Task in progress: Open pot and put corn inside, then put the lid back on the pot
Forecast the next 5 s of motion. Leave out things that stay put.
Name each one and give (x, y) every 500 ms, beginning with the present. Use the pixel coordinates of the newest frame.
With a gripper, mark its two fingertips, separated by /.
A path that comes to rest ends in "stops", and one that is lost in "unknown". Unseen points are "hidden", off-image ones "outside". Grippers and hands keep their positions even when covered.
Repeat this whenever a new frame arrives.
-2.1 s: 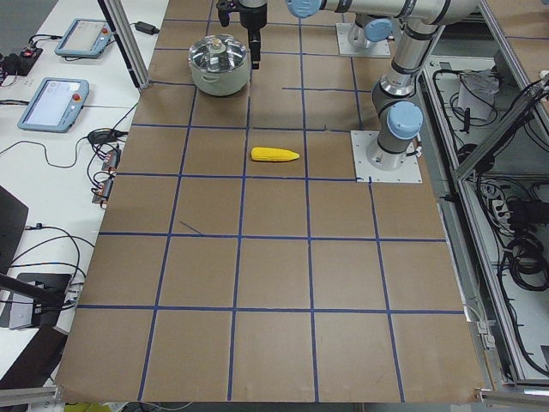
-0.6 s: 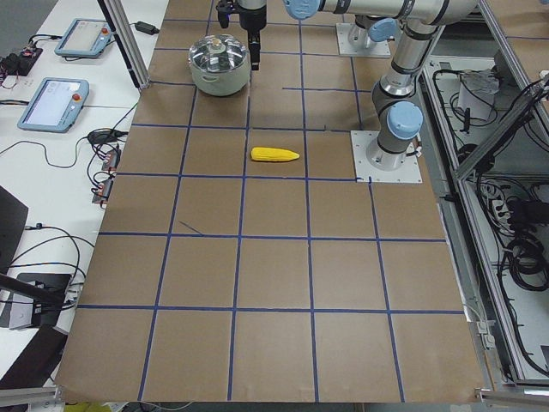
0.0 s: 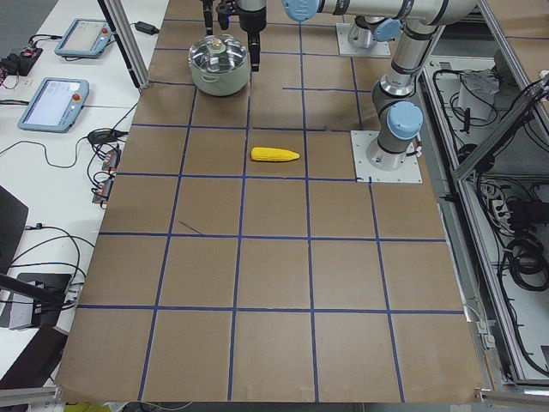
robot's left gripper: (255, 72)/(254, 54) (255, 73)/(254, 55) (255, 73)/(254, 55) (255, 73)/(254, 55) (255, 73)/(254, 55) (255, 73)/(254, 55) (256, 77)/(257, 59) (259, 108)/(261, 89) (263, 138)/(266, 120) (266, 159)/(269, 142) (265, 165)/(267, 150)
robot's right gripper: (212, 42)/(212, 30) (216, 48)/(215, 36) (220, 52)/(219, 40) (219, 53)/(218, 41) (219, 53)/(218, 44) (217, 52)/(217, 45) (213, 37)/(212, 30) outside outside (207, 2)/outside (207, 5)/outside

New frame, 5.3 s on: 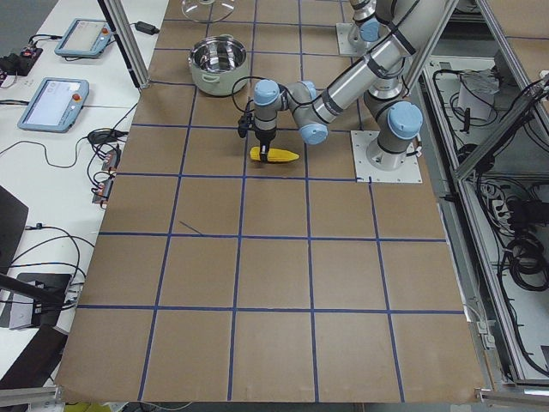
yellow corn cob: (274, 154) (258, 121) (241, 87) (231, 74) (225, 68) (219, 62) stops
robot's left gripper: (264, 162)/(266, 153) (256, 138)/(257, 133) (233, 95)/(234, 89) (214, 64)/(215, 58) (207, 56)/(208, 51) (208, 60)/(209, 52) (205, 59)/(209, 44) (212, 67)/(215, 51) (234, 77)/(236, 60) (241, 69)/(242, 53) (242, 66)/(244, 49)

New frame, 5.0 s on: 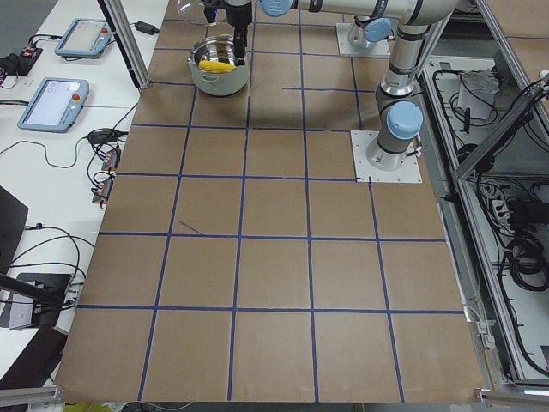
glass pot lid: (204, 9) (204, 30) (204, 46) (205, 48) (206, 51) (207, 51) (208, 51) (209, 52) stops
robot's left gripper: (242, 66)/(244, 49) (243, 70)/(244, 53) (243, 72)/(244, 54) stops
robot's right gripper: (205, 7)/outside (205, 35)/(206, 28) (206, 45)/(206, 38) (206, 47)/(207, 40) (208, 49)/(208, 42) (209, 50)/(209, 43) (210, 51)/(211, 44) stops

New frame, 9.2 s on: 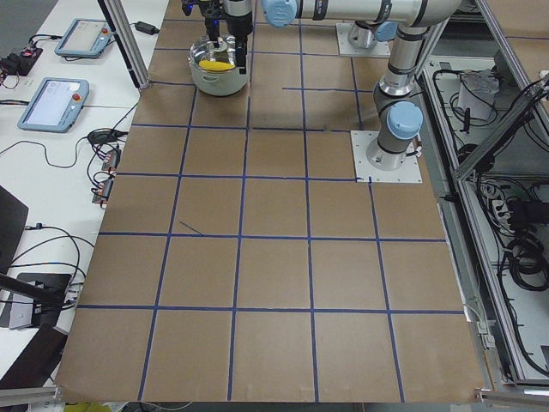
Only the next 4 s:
robot's right gripper: (219, 51)/(220, 44) (219, 51)/(220, 44) (218, 51)/(219, 44) (209, 47)/(212, 35) (208, 42)/(210, 29) (206, 19)/(209, 7) outside outside outside

